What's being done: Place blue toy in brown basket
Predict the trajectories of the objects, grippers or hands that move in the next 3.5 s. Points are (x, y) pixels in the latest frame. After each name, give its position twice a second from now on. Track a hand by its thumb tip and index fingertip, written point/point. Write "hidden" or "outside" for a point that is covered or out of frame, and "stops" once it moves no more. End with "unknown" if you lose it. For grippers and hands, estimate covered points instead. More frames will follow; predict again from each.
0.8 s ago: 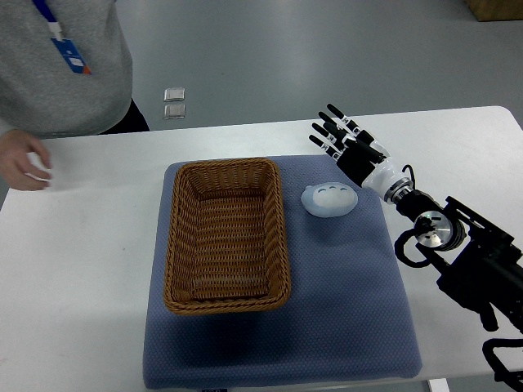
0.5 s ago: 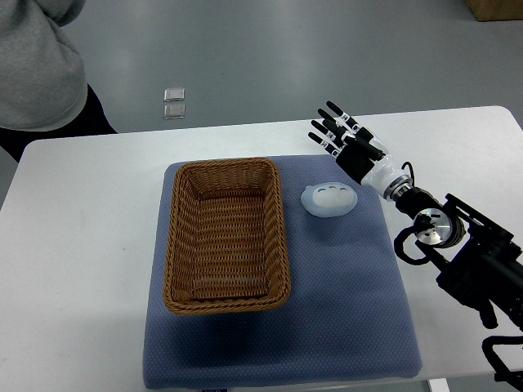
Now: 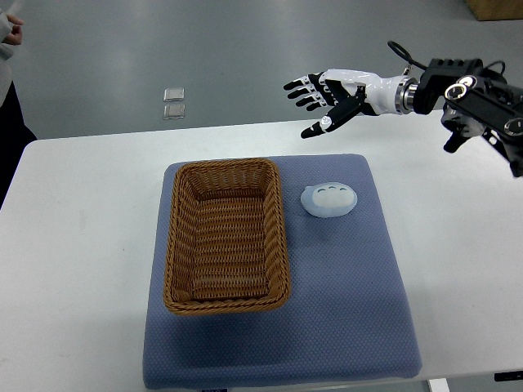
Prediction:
light blue plush toy: (329, 200) (329, 200) (329, 200) (333, 203) (307, 149) (212, 200) (217, 214) (220, 225)
right robot hand: (302, 136)/(284, 87) (313, 166)/(293, 124) (325, 196)/(301, 161) (331, 220)/(311, 192) (302, 162)/(288, 131) (208, 214)/(190, 183) (215, 225)/(186, 185) (220, 234)/(183, 187)

